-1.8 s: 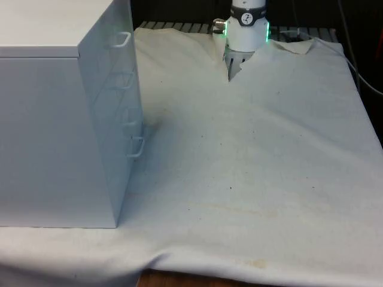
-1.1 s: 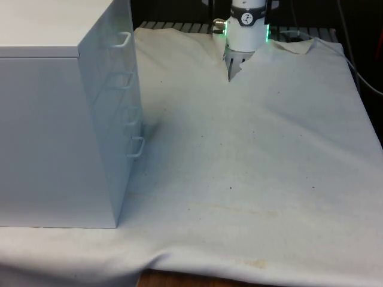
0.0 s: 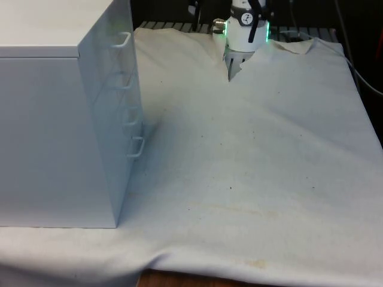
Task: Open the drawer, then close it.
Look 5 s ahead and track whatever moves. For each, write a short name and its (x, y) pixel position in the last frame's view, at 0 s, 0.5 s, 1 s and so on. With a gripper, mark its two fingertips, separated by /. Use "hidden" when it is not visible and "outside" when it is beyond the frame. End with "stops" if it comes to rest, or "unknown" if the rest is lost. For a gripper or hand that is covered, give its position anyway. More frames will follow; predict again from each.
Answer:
white metal drawer: (109, 45) (109, 45) (109, 45) (109, 45) (109, 45) (109, 45) (109, 45) (112, 46) (115, 46) (121, 48) (131, 50)
black robot gripper: (194, 31)/(250, 42) (173, 25)/(225, 41) (159, 23)/(211, 44) (147, 22)/(199, 45) (139, 26)/(188, 53) (128, 30)/(176, 57) (120, 36)/(168, 64) (129, 38)/(163, 59) (141, 39)/(158, 50) (158, 41)/(165, 47) (182, 44)/(188, 50)

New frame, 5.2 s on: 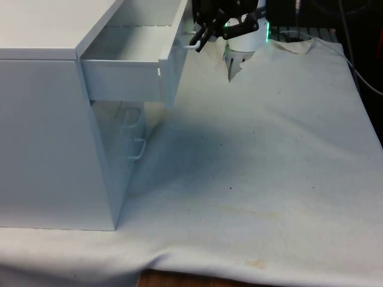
white metal drawer: (135, 51) (145, 53) (154, 55) (156, 58) (157, 67) (157, 73) (157, 73) (157, 73) (157, 73) (156, 71) (147, 62)
black robot gripper: (191, 45)/(197, 51) (209, 48)/(215, 55) (226, 51)/(232, 59) (229, 53)/(237, 60) (223, 42)/(250, 66) (227, 47)/(269, 81) (238, 65)/(274, 93) (250, 79)/(260, 88) (234, 79)/(238, 83) (215, 70)/(218, 74) (202, 53)/(206, 57)

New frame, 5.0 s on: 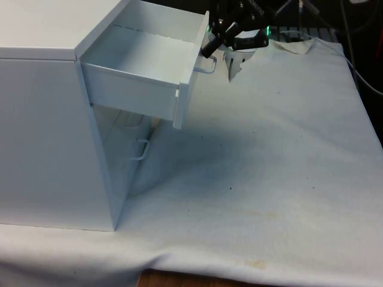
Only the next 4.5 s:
white metal drawer: (147, 62) (136, 57) (124, 51) (115, 49) (112, 48) stops
black robot gripper: (202, 53)/(206, 57) (186, 44)/(190, 48) (157, 33)/(162, 37) (133, 29)/(138, 33) (125, 30)/(129, 34) (132, 36)/(137, 40) (142, 44)/(147, 48) (155, 50)/(161, 52) (173, 50)/(179, 53) (184, 49)/(190, 52)

